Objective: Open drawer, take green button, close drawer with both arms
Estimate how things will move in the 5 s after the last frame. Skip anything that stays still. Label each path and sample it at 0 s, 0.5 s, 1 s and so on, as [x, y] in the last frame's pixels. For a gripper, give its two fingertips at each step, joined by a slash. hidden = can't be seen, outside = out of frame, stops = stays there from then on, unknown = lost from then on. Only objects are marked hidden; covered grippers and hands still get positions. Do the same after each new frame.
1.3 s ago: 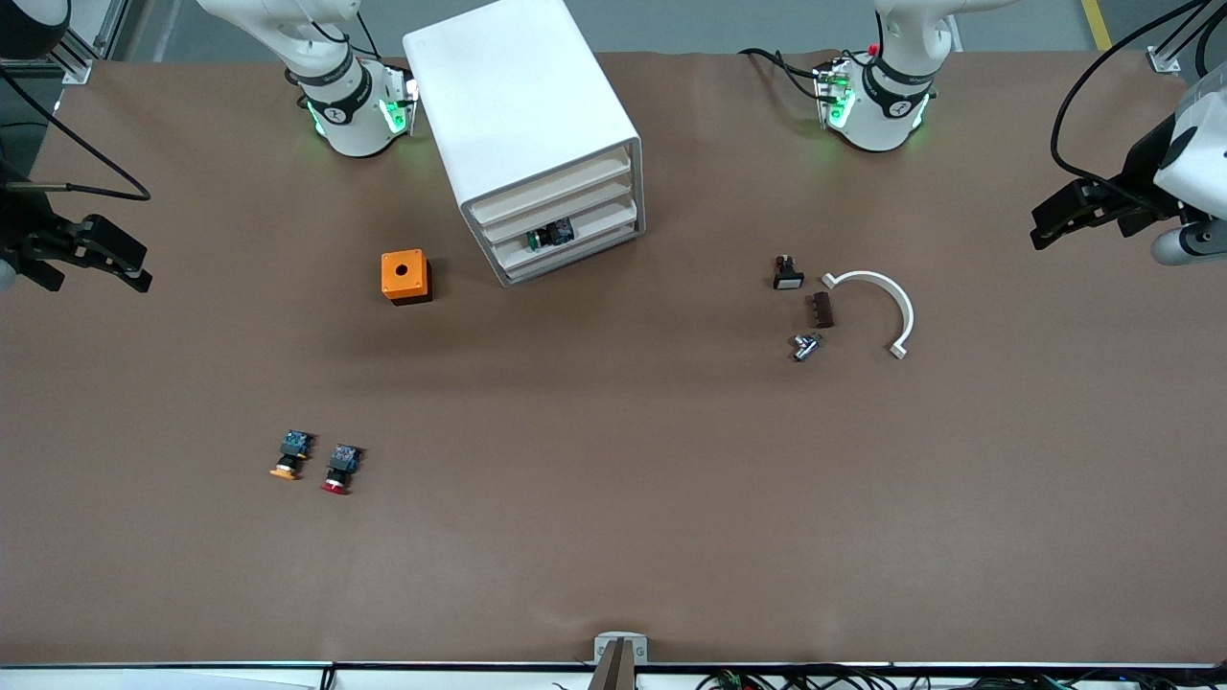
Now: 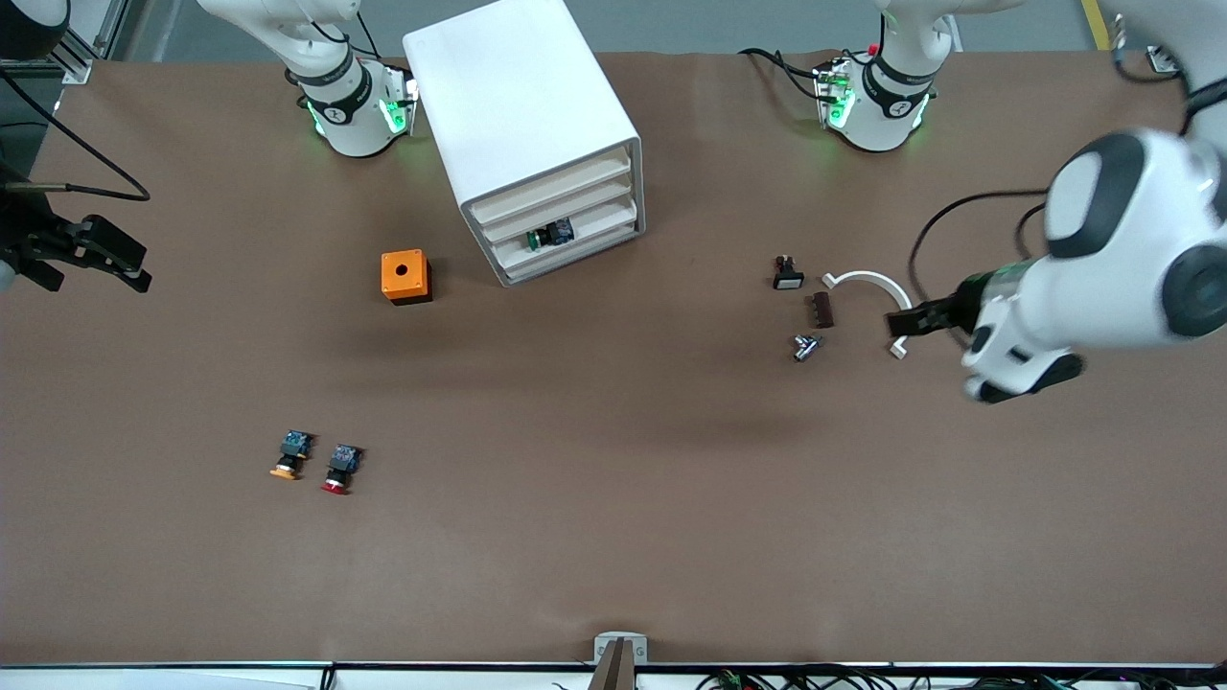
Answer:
green push button: [550, 234] [550, 234] [550, 234] [550, 234] [550, 234] [550, 234] [554, 244] [561, 260] [567, 277] [573, 297] [575, 301]
white drawer: [546, 195] [546, 195] [546, 195] [546, 195] [546, 195] [546, 195] [550, 205] [557, 221] [564, 239] [571, 258] [573, 262]
robot's left gripper: [890, 321]/[948, 302] [769, 342]/[816, 310] [722, 339]/[751, 297] [678, 313]/[694, 269] [633, 280]/[634, 242] [606, 250]/[602, 222] [597, 230]/[593, 211] [601, 240]/[600, 235] [619, 281]/[618, 275] [620, 292]/[619, 286] [626, 317]/[622, 293]
robot's right gripper: [63, 284]/[144, 285] [62, 284]/[144, 285] [62, 284]/[144, 285] [62, 284]/[144, 285] [62, 284]/[144, 285] [62, 284]/[143, 285] [62, 284]/[143, 286] [67, 285]/[149, 285] [95, 297]/[176, 291] [179, 296]/[253, 299] [347, 274]/[407, 301]

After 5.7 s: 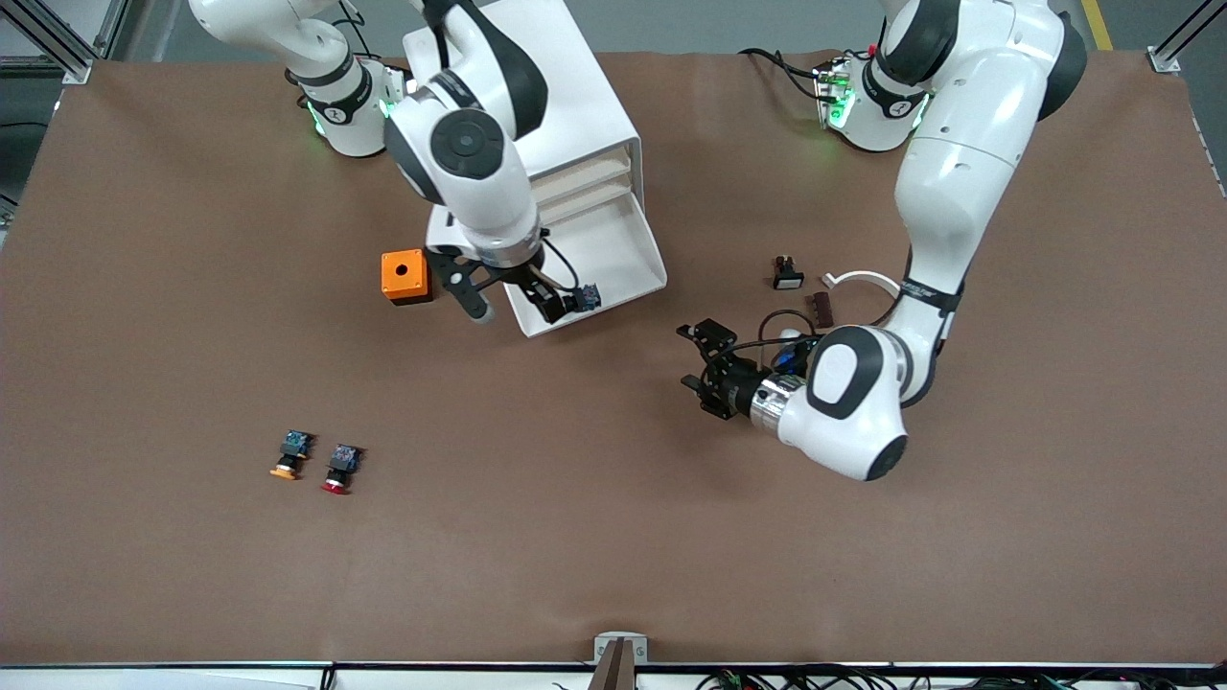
green push button: [575, 301] [575, 301] [575, 301] [575, 302] [537, 324] [461, 366] [393, 420] [385, 461] [394, 478] stops
white drawer: [573, 263] [573, 263] [573, 263] [573, 263] [573, 263] [573, 263] [573, 263] [573, 263] [571, 257] [557, 220] [550, 204]
robot's left gripper: [683, 376]/[679, 330] [748, 403]/[751, 348] [788, 414]/[805, 358] [783, 419]/[815, 371] [758, 416]/[799, 377] [729, 410]/[777, 381] [680, 383]/[729, 361] [637, 351]/[683, 331] [604, 317]/[650, 301] [574, 281]/[620, 268] [561, 259]/[607, 249]
robot's right gripper: [513, 273]/[548, 314] [555, 271]/[584, 311] [569, 274]/[595, 310] [579, 286]/[590, 303] [562, 299]/[576, 315] [466, 343]/[488, 354] [372, 399]/[396, 402] [374, 448]/[396, 449] [383, 464]/[405, 464] [344, 480]/[391, 483] [281, 461]/[339, 462]

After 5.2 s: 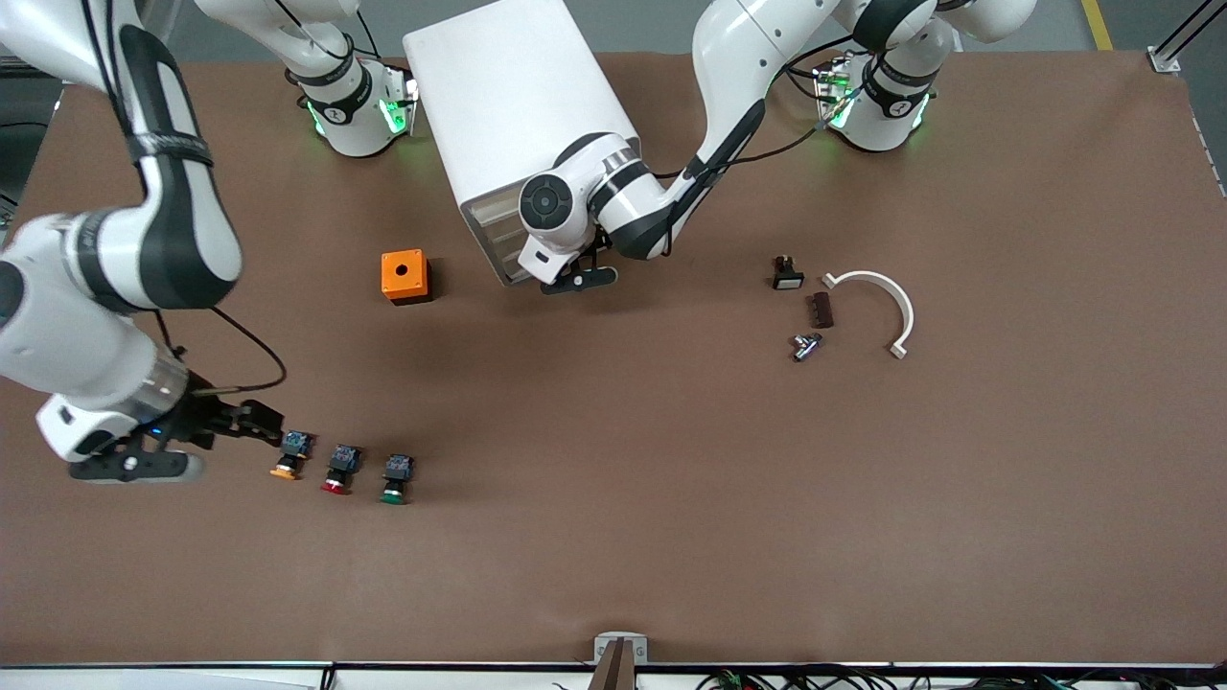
robot's left gripper: [557, 251]/[603, 242] [576, 280]/[622, 267] [702, 403]/[753, 380] [848, 414]/[912, 398] [959, 356]/[1035, 342] [1019, 329]/[1099, 319] [1033, 324]/[1115, 314] [1039, 320]/[1121, 310] [1082, 299]/[1163, 285] [1056, 293]/[1136, 283] [1046, 282]/[1126, 272]
robot's right gripper: [216, 444]/[280, 442] [116, 373]/[190, 372] [93, 285]/[170, 285] [87, 281]/[163, 284] [68, 280]/[145, 285] stops

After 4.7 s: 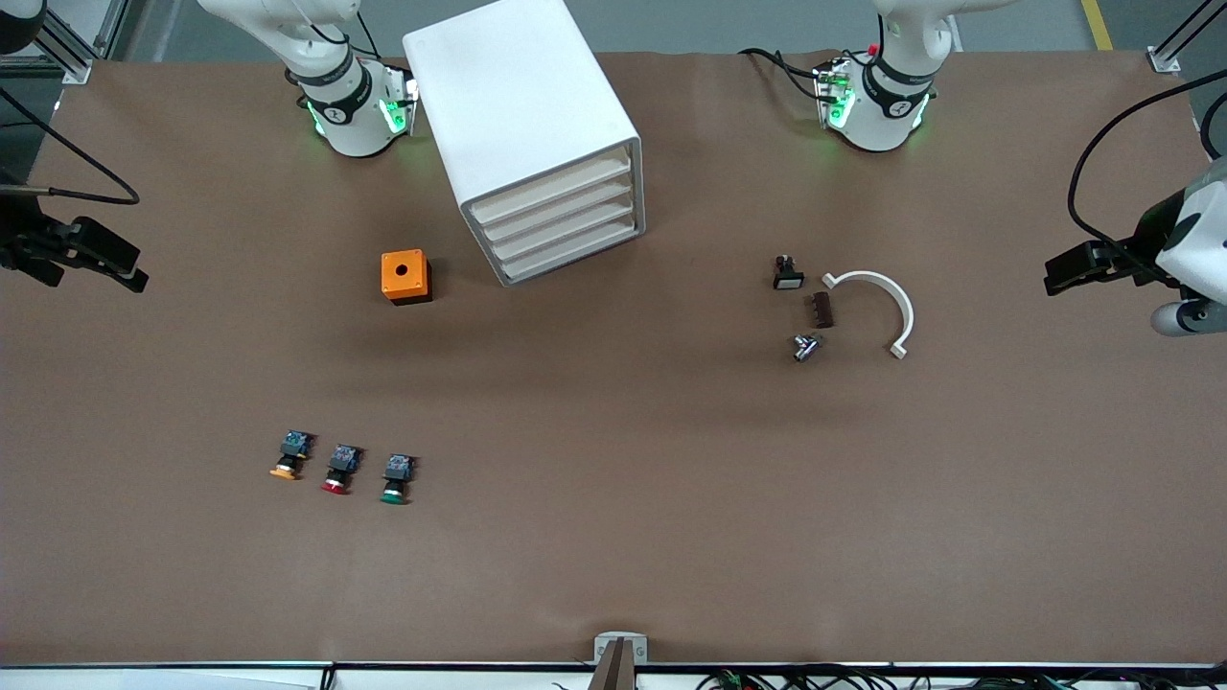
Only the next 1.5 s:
robot's left gripper: [1050, 288]/[1130, 278] [1041, 277]/[1119, 267] [1019, 238]/[1095, 231] [1016, 216]/[1094, 208]

